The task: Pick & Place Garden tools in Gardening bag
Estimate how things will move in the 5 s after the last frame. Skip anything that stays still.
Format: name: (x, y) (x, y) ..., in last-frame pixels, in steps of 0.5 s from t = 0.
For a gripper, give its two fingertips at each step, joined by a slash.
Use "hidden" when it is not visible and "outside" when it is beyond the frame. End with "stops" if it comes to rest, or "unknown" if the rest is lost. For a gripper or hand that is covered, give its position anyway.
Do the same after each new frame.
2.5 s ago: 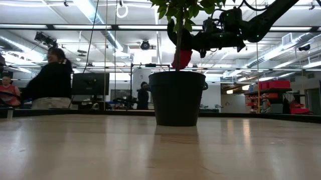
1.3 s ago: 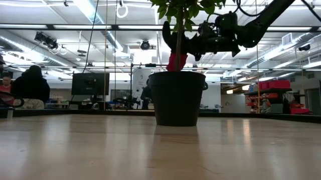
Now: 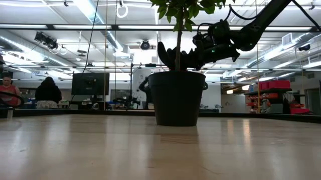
robot's right gripper: (176, 63)/(176, 63) (176, 63)/(176, 64) (176, 63)/(176, 64) (176, 62)/(176, 65) (175, 57)/(176, 61) (175, 58)/(177, 63) (176, 60)/(179, 67) (176, 52)/(180, 59) (183, 34)/(187, 42) (187, 31)/(189, 39) (191, 23)/(192, 27)

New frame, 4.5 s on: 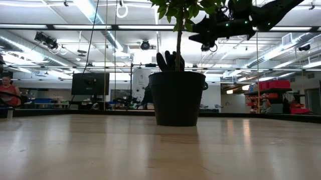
robot's right gripper: (187, 31)/(189, 39) (191, 23)/(192, 27) (190, 23)/(190, 23) (214, 45)/(214, 45) (244, 39)/(244, 39) (264, 27)/(264, 27) (269, 21)/(269, 21) (263, 38)/(263, 38) (256, 44)/(256, 44) stops

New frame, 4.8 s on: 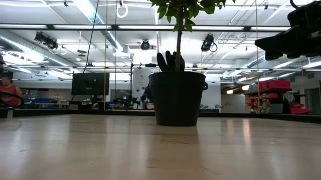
robot's left gripper: outside outside outside outside outside outside outside (88, 7)/outside (83, 14)/(76, 3) (84, 31)/(77, 21) (80, 44)/(71, 35)

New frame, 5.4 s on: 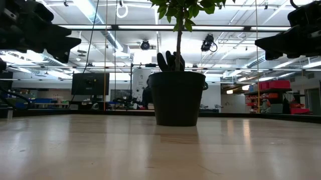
robot's left gripper: (80, 45)/(70, 37) (81, 42)/(72, 33) (83, 43)/(75, 35) (82, 45)/(74, 38) (81, 44)/(77, 41) stops

